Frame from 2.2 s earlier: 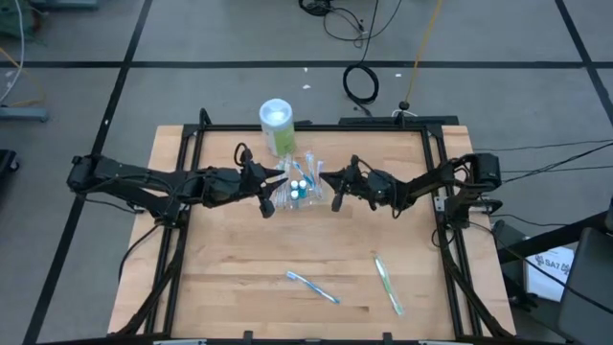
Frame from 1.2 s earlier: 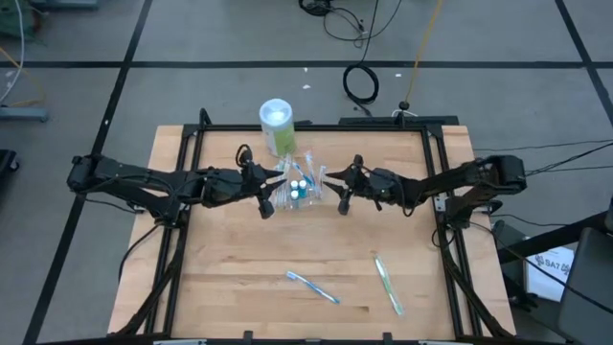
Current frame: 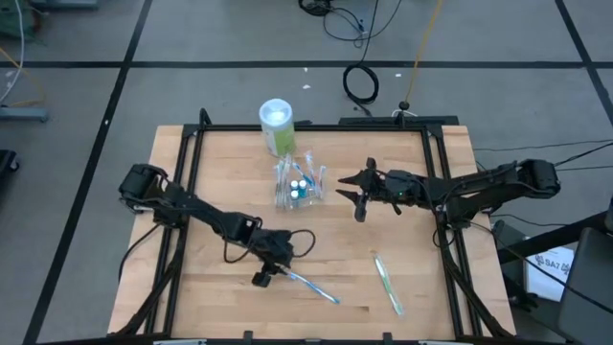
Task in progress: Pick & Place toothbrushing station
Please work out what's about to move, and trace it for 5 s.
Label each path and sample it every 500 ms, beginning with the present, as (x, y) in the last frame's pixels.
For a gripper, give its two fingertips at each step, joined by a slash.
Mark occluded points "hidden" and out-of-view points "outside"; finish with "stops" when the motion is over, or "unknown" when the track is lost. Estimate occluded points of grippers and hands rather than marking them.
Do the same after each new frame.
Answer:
blue toothbrush: (312, 287) (312, 287) (312, 287) (311, 287) (312, 287) (312, 287) (312, 287) (314, 287) (310, 253) (316, 236) (312, 238)
robot's left gripper: (289, 268)/(286, 274) (286, 271)/(284, 277) (288, 262)/(286, 269) (286, 266)/(284, 273) (290, 264)/(287, 270) (286, 265)/(281, 277) (288, 265)/(284, 273) (289, 265)/(289, 265) (303, 236)/(302, 236) (307, 218)/(307, 218) (308, 216)/(308, 216)
robot's right gripper: (336, 190)/(338, 182) (335, 204)/(337, 196) (335, 205)/(337, 196) (335, 204)/(337, 196) (335, 205)/(337, 196) (335, 205)/(337, 196) (335, 204)/(337, 196) (335, 204)/(336, 196) (334, 207)/(335, 200) (319, 218)/(319, 211) (313, 225)/(313, 218)

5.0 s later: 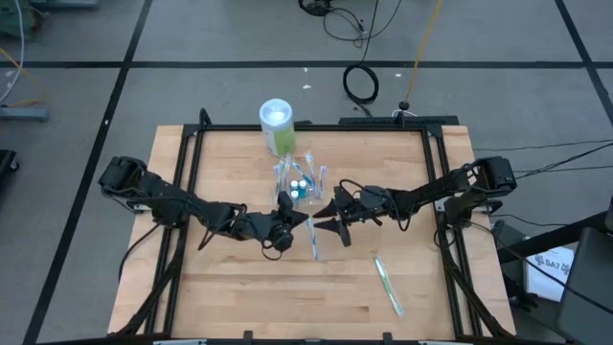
blue toothbrush: (312, 238) (313, 233) (315, 228) (317, 222) (316, 219) (315, 219) (315, 218) (316, 217) stops
robot's left gripper: (308, 216)/(308, 216) (304, 214)/(304, 214) (305, 211)/(305, 211) (309, 209)/(309, 210) (311, 210)/(311, 211) (313, 204)/(313, 206) (309, 197)/(311, 207) (314, 207)/(315, 220) (322, 215)/(320, 228) (324, 216)/(323, 222) (323, 212)/(323, 215)
robot's right gripper: (313, 225)/(313, 218) (314, 221)/(313, 214) (313, 220)/(313, 213) (313, 220)/(313, 213) (313, 218)/(313, 214) (313, 216)/(313, 216) (314, 214)/(314, 213) (321, 217)/(321, 216) (320, 216)/(320, 215) stops

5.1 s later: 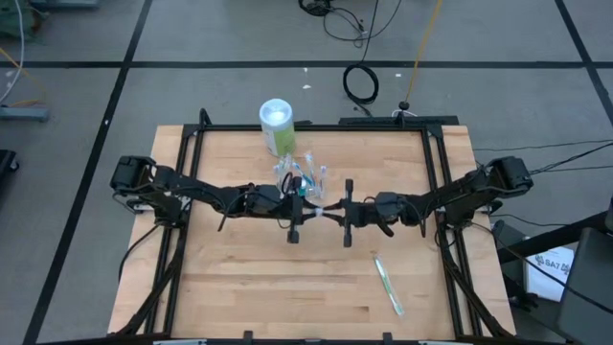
blue toothbrush: (319, 214) (314, 202) (298, 188) (284, 177) (283, 180) (281, 183) (280, 184) (279, 185) stops
robot's left gripper: (323, 211)/(322, 215) (319, 199)/(319, 201) (293, 180)/(294, 182) (288, 173)/(289, 175) (285, 180)/(287, 182) (279, 186)/(282, 189) (280, 189)/(282, 190) (281, 194)/(282, 195) stops
robot's right gripper: (317, 211)/(317, 210) (317, 208)/(318, 200) stops

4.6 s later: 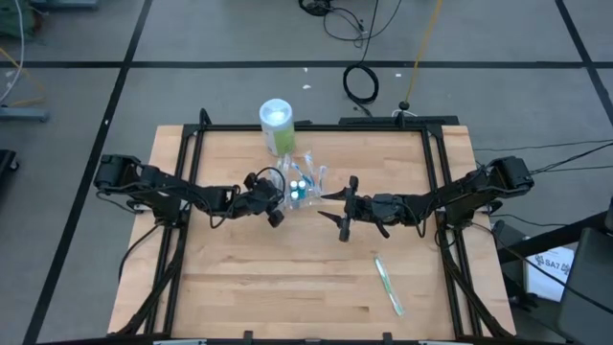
green toothbrush: (388, 285) (388, 285) (388, 285) (388, 285) (388, 285) (388, 285) (377, 281) (356, 248) (338, 219) (329, 220) (327, 223)
robot's left gripper: (281, 192)/(284, 195) (277, 192)/(282, 199) (277, 214)/(279, 220) (276, 219)/(278, 225) (276, 219)/(278, 226) (277, 215)/(278, 222) (277, 210)/(278, 217) (279, 210)/(280, 217) (285, 207)/(286, 214) (295, 207)/(296, 214) (300, 210)/(302, 214)
robot's right gripper: (318, 211)/(321, 197) (318, 211)/(321, 197) (319, 227)/(320, 214) (336, 279)/(333, 269) (384, 299)/(391, 293) (387, 292)/(394, 286) (386, 288)/(387, 287) (348, 254)/(348, 254) (338, 212)/(338, 212) (333, 213)/(333, 213) (327, 225)/(327, 225)

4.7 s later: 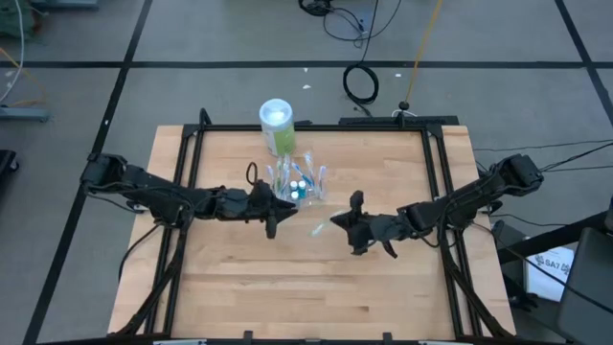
green toothbrush: (329, 222) (327, 223) (325, 224) (323, 225) (317, 222) (314, 219) (312, 215) (311, 219) (310, 223) (309, 227) (308, 228)
robot's left gripper: (295, 206)/(297, 211) (308, 216)/(309, 219) (320, 218)/(321, 223) (319, 220)/(319, 227) (322, 215)/(322, 222) (321, 217)/(322, 224) (321, 219)/(322, 220) (321, 223)/(321, 224) (317, 236)/(317, 236) (316, 240)/(316, 240) (315, 240)/(315, 241)
robot's right gripper: (331, 218)/(331, 218) (327, 224)/(327, 224) (327, 227)/(327, 227) (324, 224)/(324, 224) (316, 220)/(316, 220) (314, 218)/(314, 218) (315, 214)/(315, 214) (324, 217)/(324, 210) (325, 232)/(322, 230) (315, 226)/(312, 226) (310, 225)/(308, 227)

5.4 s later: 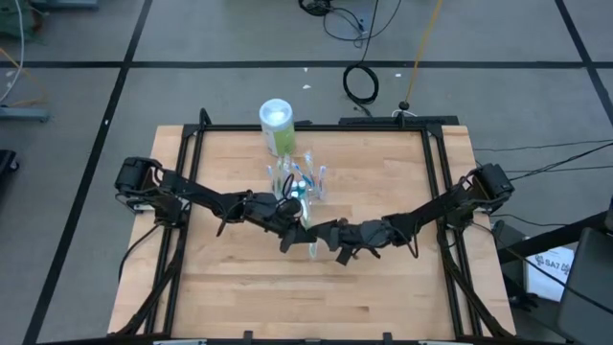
green toothbrush: (309, 228) (310, 228) (312, 226) (321, 227) (329, 228) (330, 211) (319, 184) stops
robot's left gripper: (315, 241)/(315, 242) (316, 241)/(316, 241) (319, 238)/(319, 239) (319, 236)/(320, 240) (319, 234)/(320, 239) (307, 221)/(306, 230) (291, 195)/(293, 206) (291, 196)/(292, 207) (290, 197)/(292, 207) (290, 197)/(292, 207) (267, 188)/(269, 198)
robot's right gripper: (311, 227)/(308, 229) (307, 226)/(305, 227) (306, 221)/(305, 221) (307, 225)/(307, 225) (322, 224)/(321, 224) (325, 218)/(325, 217) (315, 177)/(315, 175) (315, 179)/(315, 178) (318, 181)/(319, 180) (319, 180)/(323, 176) (338, 184)/(341, 174)

